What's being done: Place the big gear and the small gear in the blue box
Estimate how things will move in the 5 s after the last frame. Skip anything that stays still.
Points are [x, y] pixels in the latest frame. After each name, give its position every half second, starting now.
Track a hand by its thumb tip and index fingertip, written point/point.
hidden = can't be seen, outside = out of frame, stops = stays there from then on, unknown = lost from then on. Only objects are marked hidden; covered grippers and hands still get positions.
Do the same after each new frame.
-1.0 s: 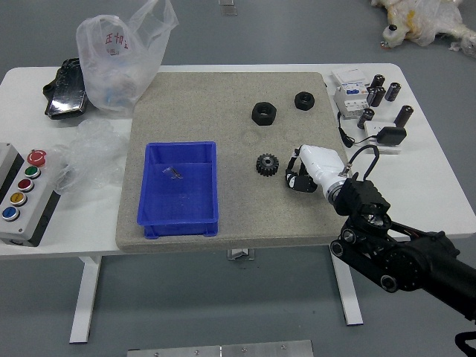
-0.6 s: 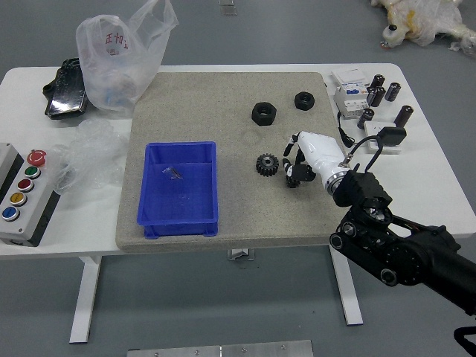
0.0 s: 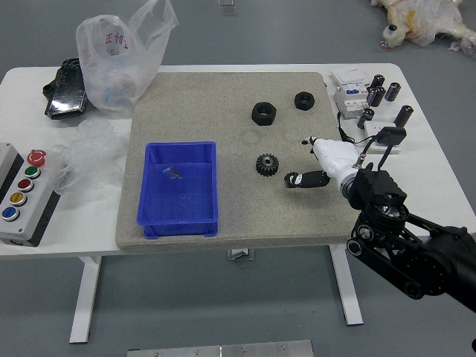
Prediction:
small black gear: [292, 180] [292, 180] [290, 178] [248, 156] [191, 169] [188, 189] [190, 194] [190, 194] [190, 194] [190, 194] hidden
big black gear: [267, 164] [267, 164] [267, 164] [267, 164] [267, 164] hidden [267, 164] [267, 165] [264, 164] [244, 150] [180, 176]
white five-fingered robot hand: [288, 180]/[303, 143] [286, 192]/[299, 164] [292, 187]/[292, 170] [251, 167]/[249, 150] [197, 181]/[192, 159] [187, 174]/[184, 127] [235, 152]/[243, 105] [254, 178]/[267, 139] [258, 176]/[264, 152] [239, 163]/[242, 136] [181, 193]/[174, 161]

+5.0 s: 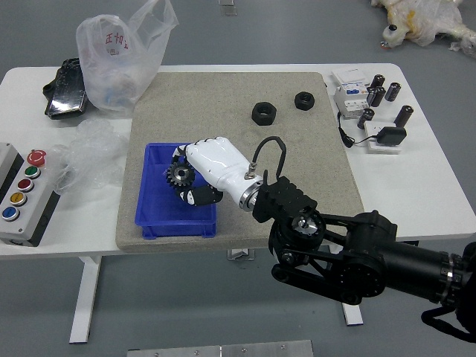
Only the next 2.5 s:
big black gear: [180, 176] [155, 208] [158, 215] stops
white five-fingered robot hand: [181, 193]/[174, 161] [177, 193]/[169, 147] [224, 128]/[234, 80] [327, 112]/[350, 79] [380, 94]/[392, 76] [417, 71]/[422, 62]

